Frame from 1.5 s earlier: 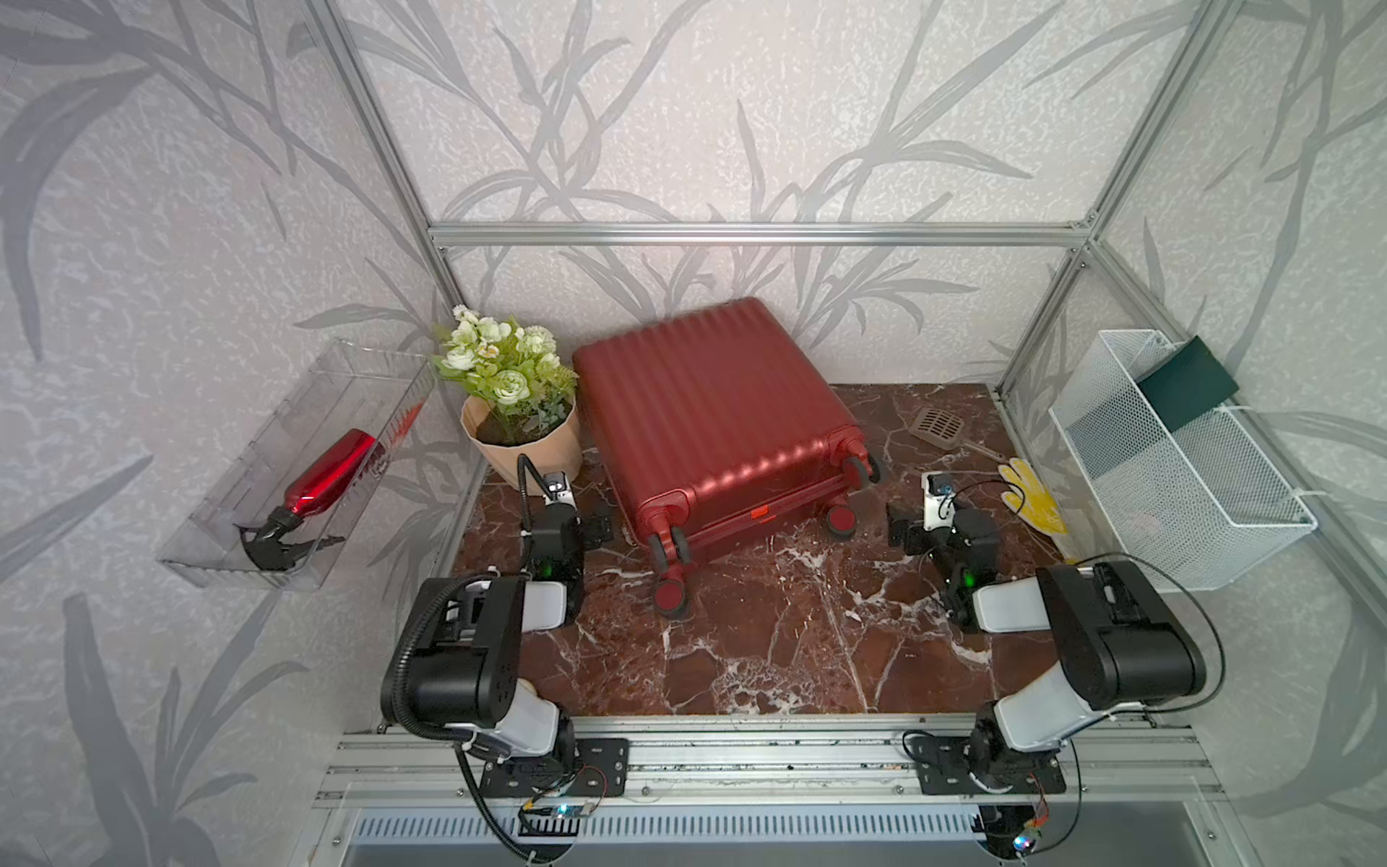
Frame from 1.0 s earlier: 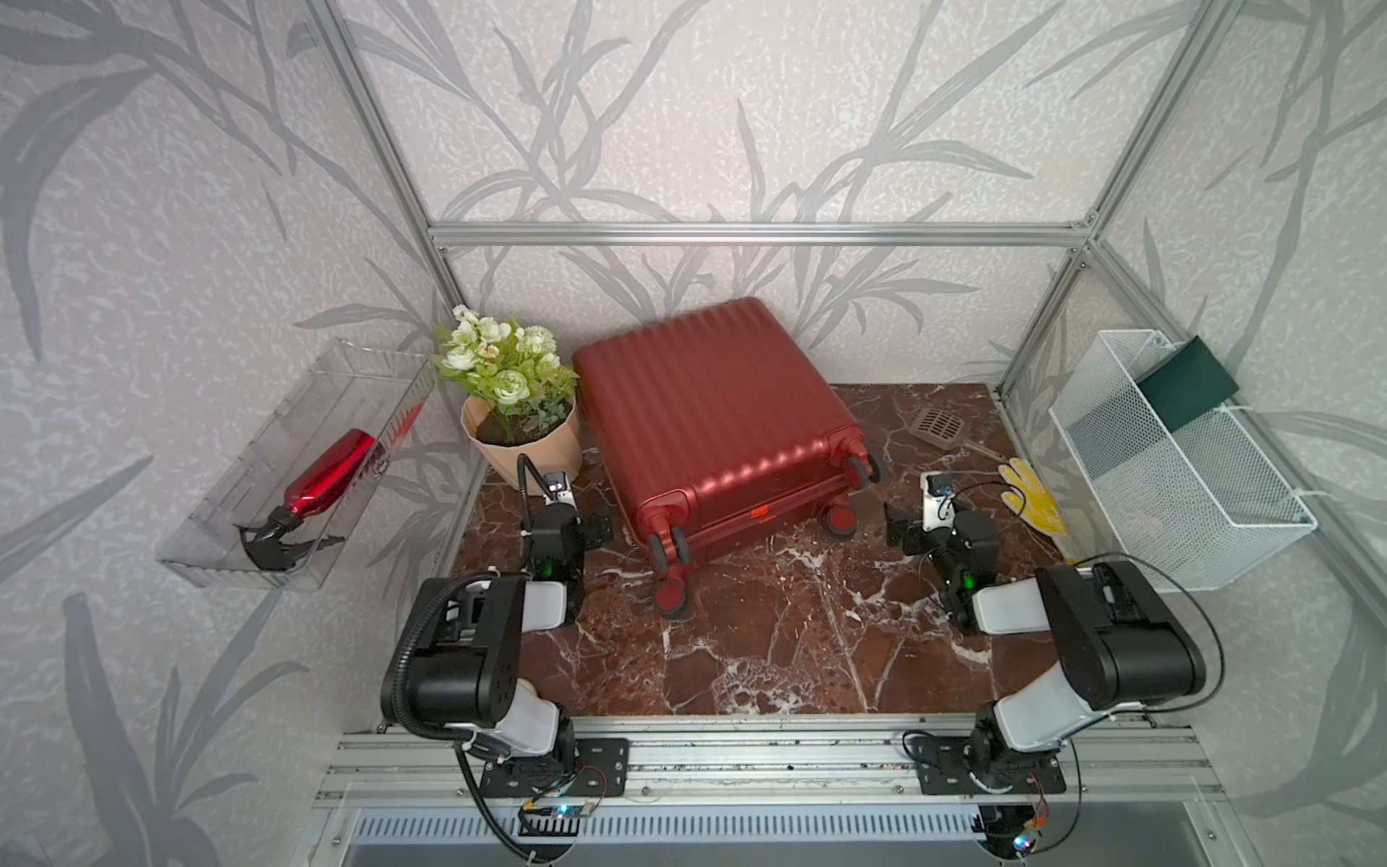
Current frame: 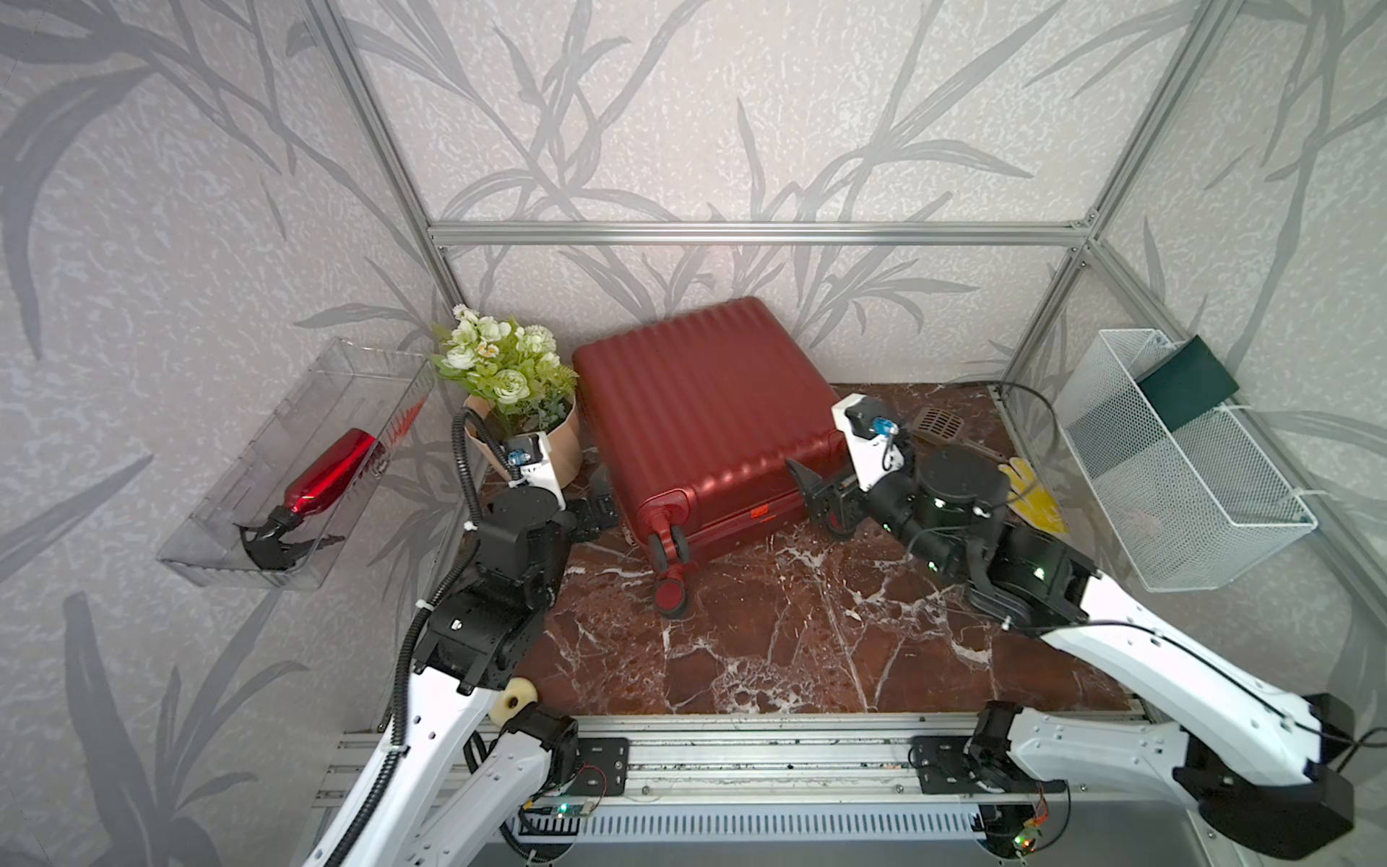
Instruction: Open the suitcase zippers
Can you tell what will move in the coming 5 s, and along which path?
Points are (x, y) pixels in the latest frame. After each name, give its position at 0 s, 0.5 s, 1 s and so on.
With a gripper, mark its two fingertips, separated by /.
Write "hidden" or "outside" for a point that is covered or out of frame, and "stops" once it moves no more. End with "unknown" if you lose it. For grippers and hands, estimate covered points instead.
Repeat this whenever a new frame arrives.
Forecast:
red hard-shell suitcase: (722, 440) (740, 440) (758, 440) (769, 440) stops
left gripper: (605, 486)/(615, 512) (654, 524)/(656, 547) (703, 562)/(697, 583) (748, 587)/(737, 604) (774, 587)/(764, 600) (763, 576)/(756, 590) (763, 568)/(756, 581) (761, 566)/(754, 579) (752, 570)/(746, 585) stops
right gripper: (791, 462)/(817, 512) (785, 454)/(810, 495) (779, 447)/(802, 478) (786, 451)/(807, 479) (806, 468)/(826, 501) (804, 468)/(826, 501) (804, 468)/(826, 501) (815, 477)/(834, 512) (828, 522)/(845, 555) (805, 535)/(825, 564) (791, 541)/(813, 569)

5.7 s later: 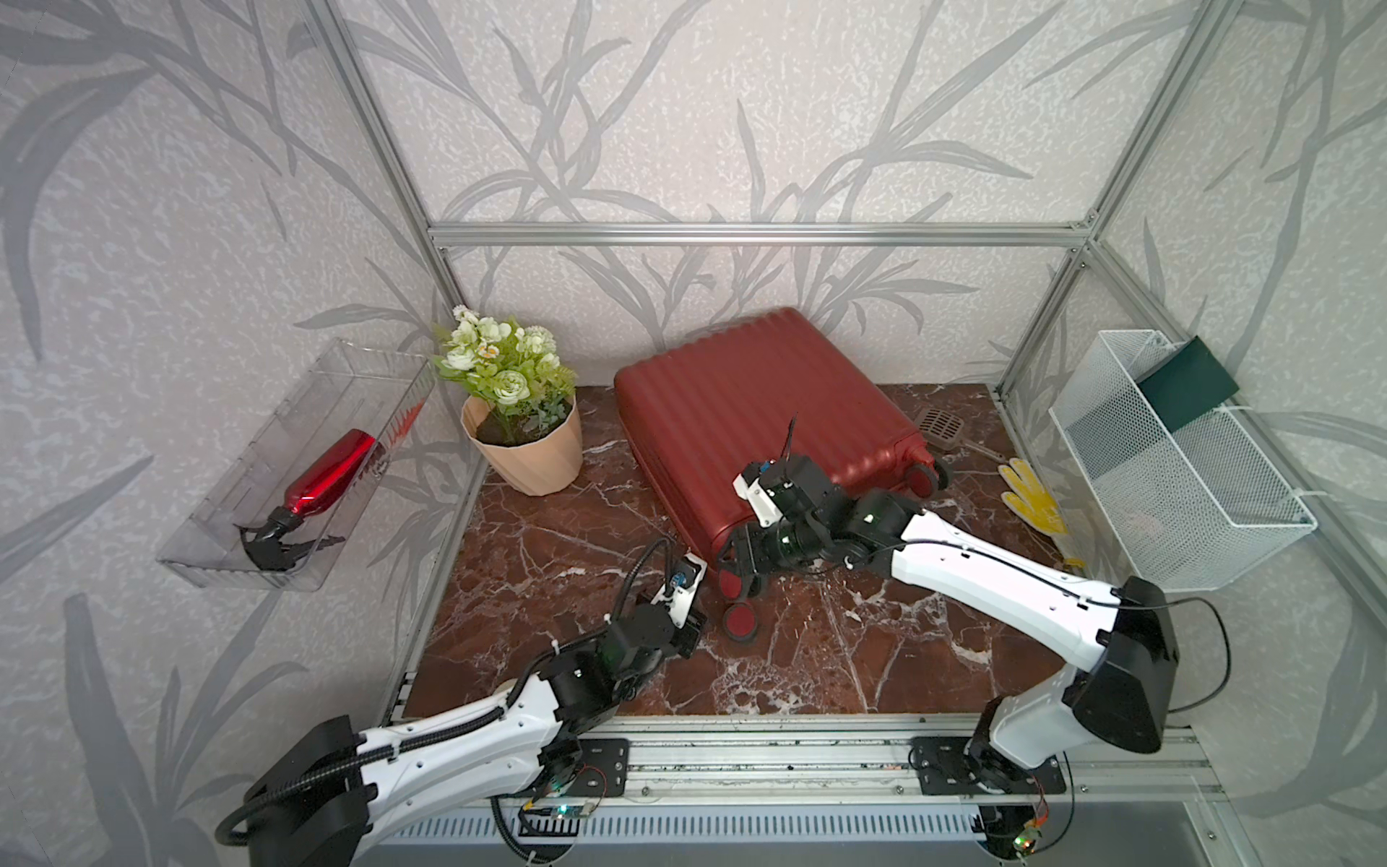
red hard-shell suitcase: (769, 449) (755, 444) (750, 442) (750, 442) (768, 440) (793, 438) (793, 438) (794, 438) (795, 438) (787, 441) (776, 444)
left gripper: (702, 594)/(704, 613) (711, 606)/(711, 629) (702, 589)/(713, 610) (684, 558)/(710, 573) (715, 554)/(728, 567) (764, 558)/(760, 575) (770, 569)/(764, 582) (770, 564)/(764, 578) (766, 563)/(759, 578) (751, 577)/(748, 593) (732, 594)/(735, 611)
right gripper: (726, 546)/(741, 579) (692, 538)/(707, 571) (724, 523)/(743, 555) (780, 516)/(805, 548) (794, 527)/(816, 560) (814, 525)/(829, 562) (817, 529)/(832, 565) (818, 533)/(833, 568) (818, 533)/(833, 567) (776, 530)/(789, 563) (724, 527)/(735, 559)

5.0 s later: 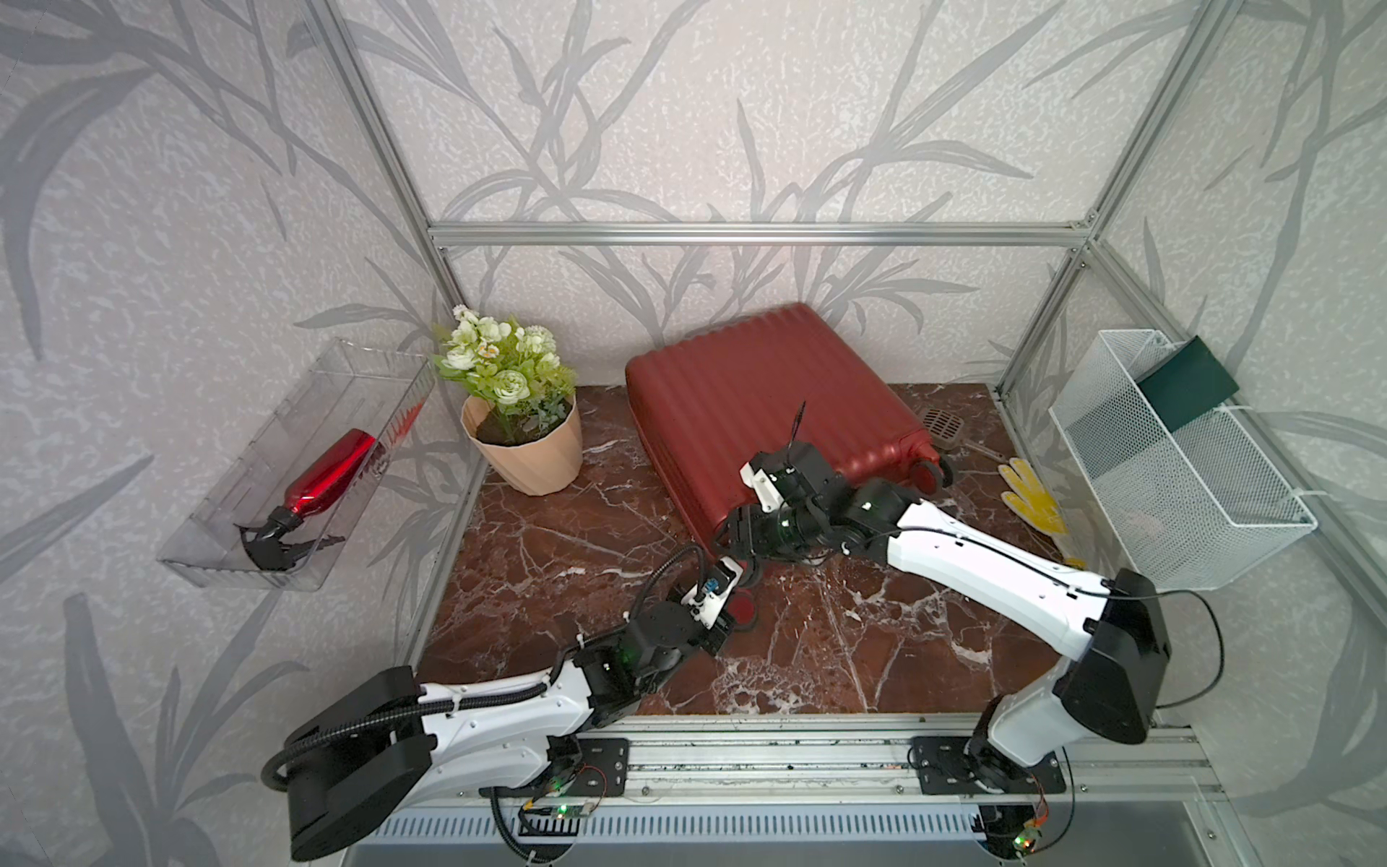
left gripper: (732, 594)/(735, 611) (728, 591)/(736, 610) (728, 590)/(738, 607) (727, 588)/(739, 602) (707, 532)/(701, 567) (715, 465)/(709, 499) (724, 435)/(720, 465) (727, 431)/(723, 461) stops
right gripper: (724, 527)/(735, 559) (755, 502)/(767, 536) (863, 465)/(872, 499) (879, 463)/(891, 498) (869, 505)/(882, 545) (770, 575)/(780, 602) (720, 598)/(728, 617) (717, 586)/(725, 605) (724, 570)/(730, 588) (767, 538)/(774, 546) (735, 553)/(748, 577)

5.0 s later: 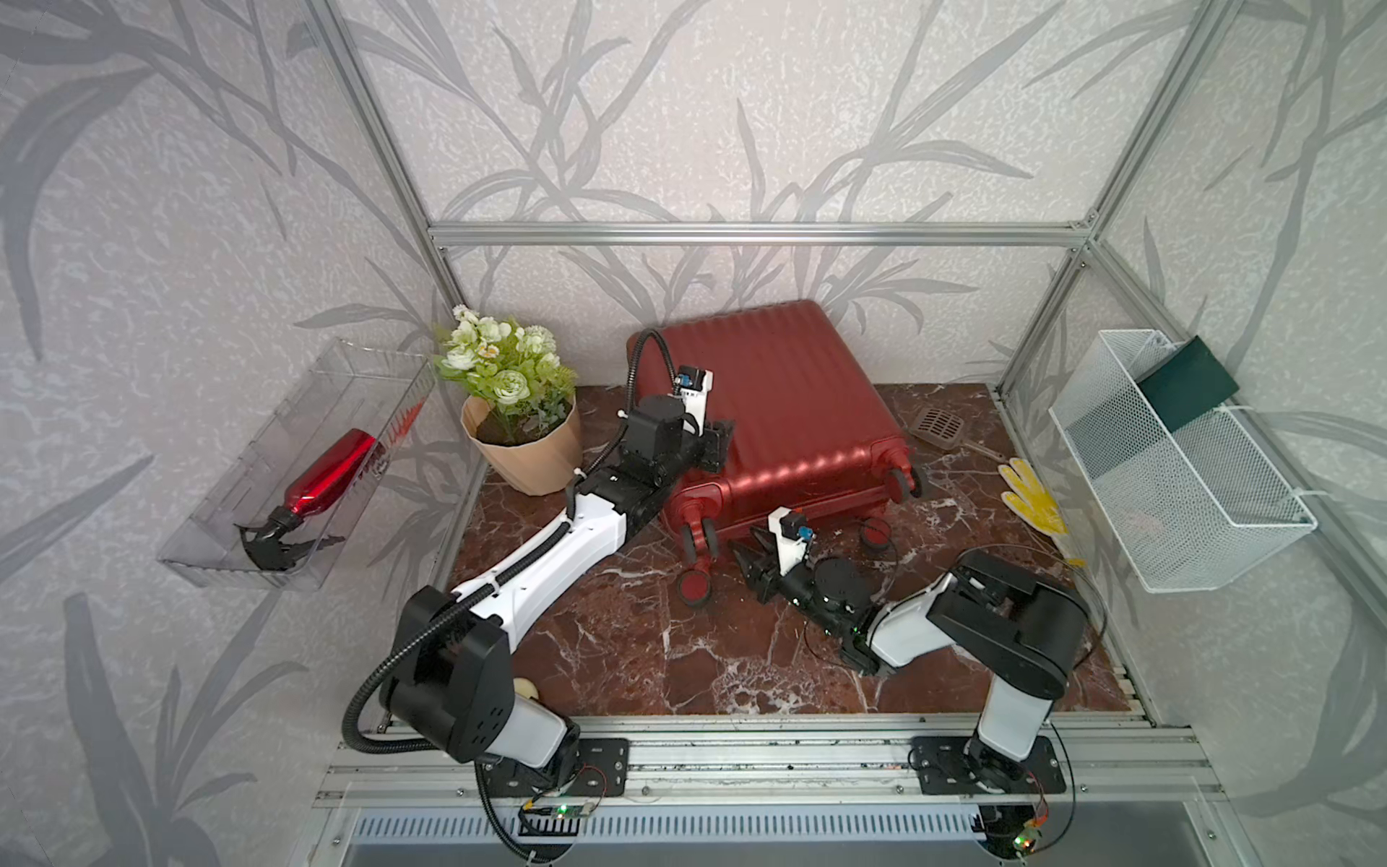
left gripper: (730, 423)/(726, 455) (730, 423)/(726, 455) (730, 423)/(726, 455) (726, 423)/(722, 455) (726, 423)/(722, 455) (730, 424)/(725, 456) (718, 453)/(716, 487) (716, 491)/(717, 527) (716, 498)/(716, 533) (700, 496)/(700, 533) (683, 488)/(682, 527)
right gripper: (735, 553)/(748, 577) (730, 566)/(743, 590) (710, 572)/(723, 594) (702, 565)/(713, 591) (706, 561)/(715, 582) (735, 556)/(742, 569) (740, 550)/(749, 561) (741, 548)/(750, 557) (754, 546)/(763, 554) (803, 538)/(812, 542) (845, 534)/(854, 537)

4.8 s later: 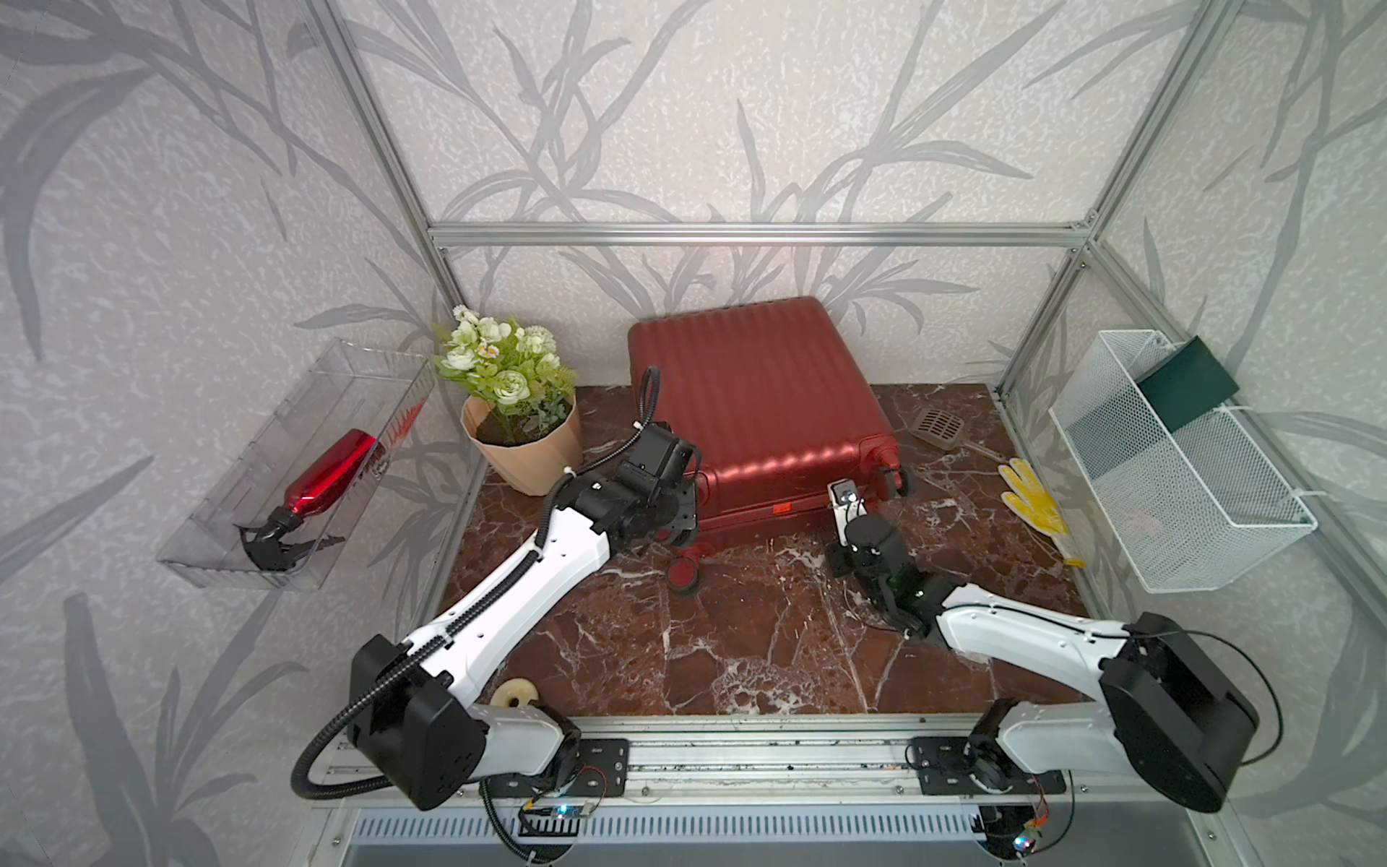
red hard-shell suitcase: (763, 427) (761, 424) (768, 421) (766, 422) (756, 431) (754, 436) (756, 436) (754, 436) (750, 436) (743, 438) (743, 455)
left gripper: (691, 494)/(691, 533) (676, 478)/(672, 516) (676, 457)/(663, 492) (700, 443)/(687, 472) (785, 489)/(773, 520) (847, 510)/(837, 547) (865, 518)/(851, 552) (861, 523)/(845, 556) (841, 531)/(824, 564) (821, 535)/(802, 570) (769, 568)/(750, 603)
right gripper: (832, 533)/(841, 535) (859, 535)/(867, 537) (869, 533)/(878, 536) (856, 547)/(864, 549) (845, 566)/(852, 574) (850, 566)/(856, 574) (851, 566)/(858, 574) (855, 560)/(862, 568) (865, 544)/(871, 551) (858, 531)/(867, 538) (882, 477)/(889, 481)

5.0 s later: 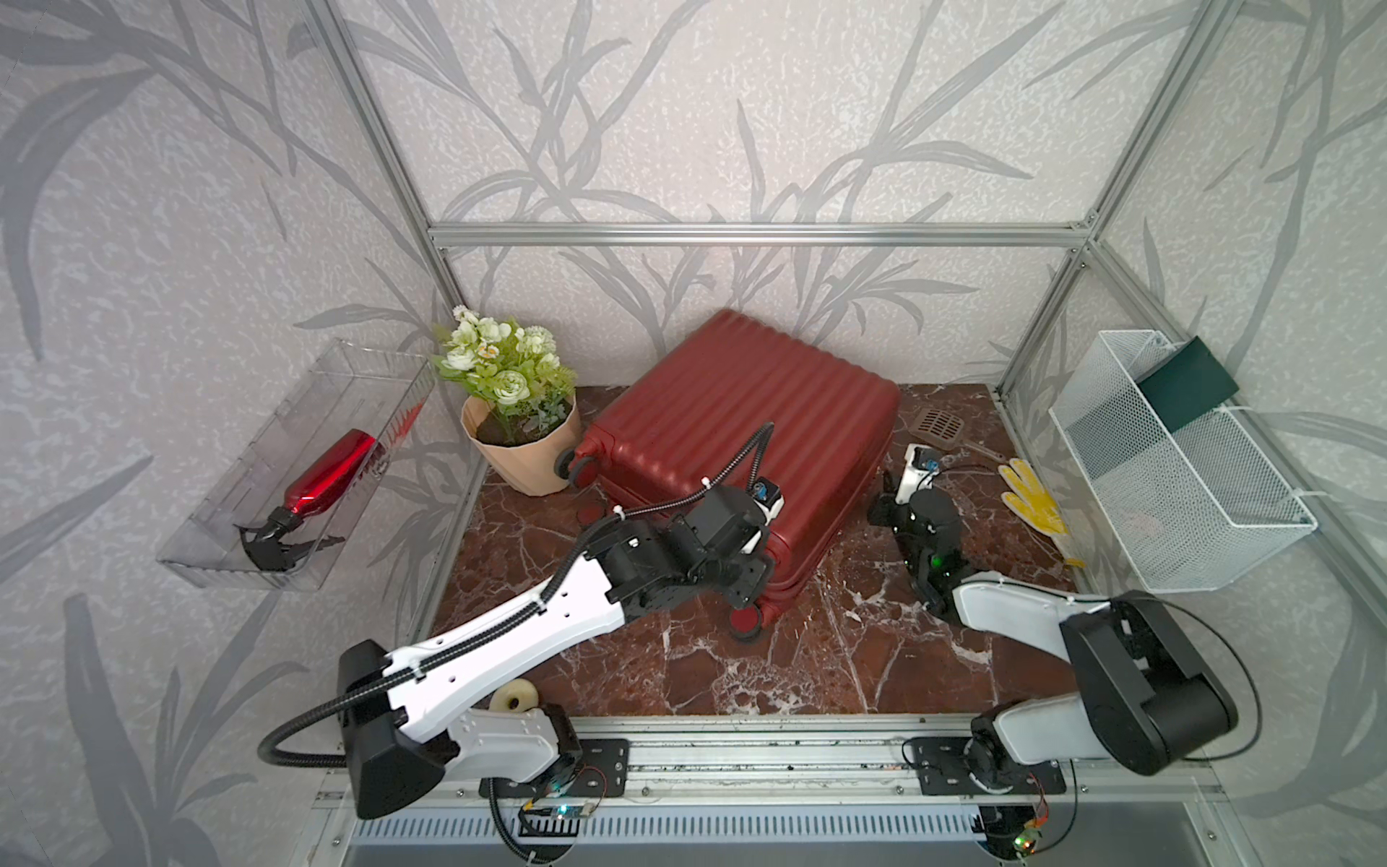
red hard-shell suitcase: (743, 455) (777, 468) (808, 472) (807, 460) (806, 457) (802, 455) (798, 453) (797, 453) (785, 455) (775, 450) (768, 442)
left gripper: (769, 568)/(750, 603) (729, 529)/(713, 562) (708, 466)/(697, 497) (696, 495)/(691, 533) (699, 518)/(700, 552) (711, 497)/(707, 531) (678, 504)/(678, 537) (670, 494)/(668, 526) (643, 491)/(639, 523) (624, 477)/(616, 509) (622, 446)/(612, 477)
right gripper: (882, 477)/(889, 481) (914, 502)/(921, 506) (917, 538)/(926, 540) (893, 547)/(902, 549) (889, 548)/(897, 551) (882, 544)/(890, 547) (877, 548)/(886, 551) (874, 549)/(883, 551) (884, 554)/(893, 556) (909, 540)/(914, 553) (905, 527)/(910, 544)

